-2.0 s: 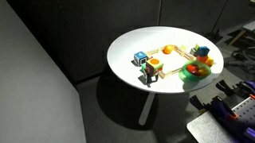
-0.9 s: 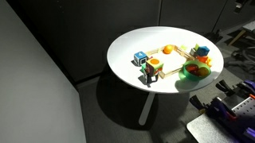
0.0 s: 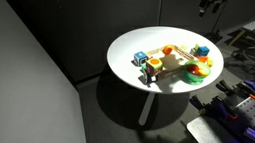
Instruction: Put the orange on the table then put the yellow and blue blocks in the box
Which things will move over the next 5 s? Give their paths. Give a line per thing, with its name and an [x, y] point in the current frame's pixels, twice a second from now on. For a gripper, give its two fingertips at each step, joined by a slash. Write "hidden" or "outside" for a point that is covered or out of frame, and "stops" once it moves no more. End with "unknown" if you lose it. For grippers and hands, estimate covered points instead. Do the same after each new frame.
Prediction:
gripper: [214, 14]/[201, 18] [201, 18]/[190, 22] [199, 19]/[188, 23] [197, 22]/[186, 26] [190, 29]/[180, 33] [185, 36]/[175, 39] [180, 41]/[171, 44] [176, 42]/[167, 45] [174, 42]/[165, 45] [173, 44]/[164, 46] [173, 45]/[165, 48]

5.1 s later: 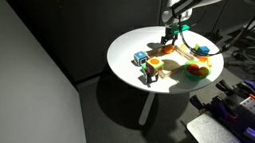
orange fruit: [168, 49] [168, 49] [169, 48] [170, 46] [173, 41] [180, 36] [189, 34] [197, 35] [200, 39] [201, 42] [201, 44]
gripper: [173, 45]/[164, 48] [172, 46]/[164, 49] [172, 47]/[166, 49] [173, 44]/[167, 47] [177, 39]/[170, 41] [184, 34]/[177, 36] [193, 32]/[185, 34] [201, 34]/[193, 35] [205, 38]/[197, 40] [205, 41]/[197, 43] [206, 42]/[197, 44]

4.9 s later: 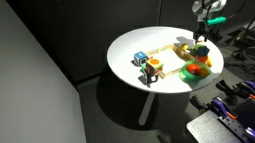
orange fruit: [201, 44] [199, 46] [200, 46] [198, 46] stops
gripper: [205, 42]/[197, 44] [205, 41]/[196, 43] [200, 37]/[191, 39] [200, 33]/[191, 35] [202, 34]/[192, 35] [203, 37]/[193, 39] [206, 39]/[196, 41] [207, 40]/[196, 42] [206, 41]/[196, 43] stops

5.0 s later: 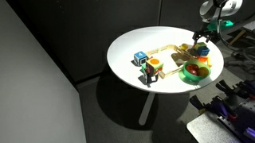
yellow block: [200, 47] [200, 47] [199, 47] [197, 48] [194, 49] [192, 50] [187, 55] [184, 59] stops
solid blue block: [203, 51] [203, 51] [203, 51] [202, 52] [201, 53] [199, 55] stops
gripper: [207, 43]/[195, 45] [204, 44]/[194, 46] [201, 45]/[195, 47] [199, 45]/[193, 46] [197, 45]/[191, 46] [193, 47]/[187, 49] [190, 50]/[186, 53] [190, 50]/[183, 55] [191, 49]/[184, 54] [197, 46]/[189, 51] [205, 48]/[196, 52]

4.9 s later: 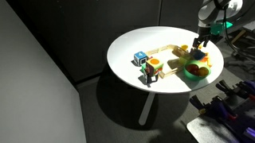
solid blue block: [199, 55] [199, 55] [199, 55] [199, 55] [199, 55] [197, 54] [193, 52] [188, 51] [181, 53] [175, 59] [169, 65]
gripper: [204, 47]/[196, 51] [208, 49]/[200, 53] [208, 50]/[201, 54] [207, 51]/[202, 56] [205, 53]/[202, 56] [203, 52]/[200, 55] [200, 50]/[197, 53] [194, 48]/[191, 51] [187, 51]/[184, 54] [180, 56]/[175, 59] [176, 58]/[168, 60]

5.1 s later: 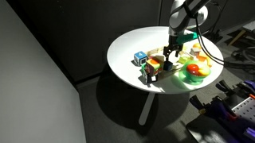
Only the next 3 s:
gripper: [176, 57]/[168, 60] [179, 55]/[169, 58] [183, 52]/[172, 55] [192, 49]/[181, 52] [203, 47]/[191, 50] [211, 44]/[199, 48] [215, 42]/[203, 45]

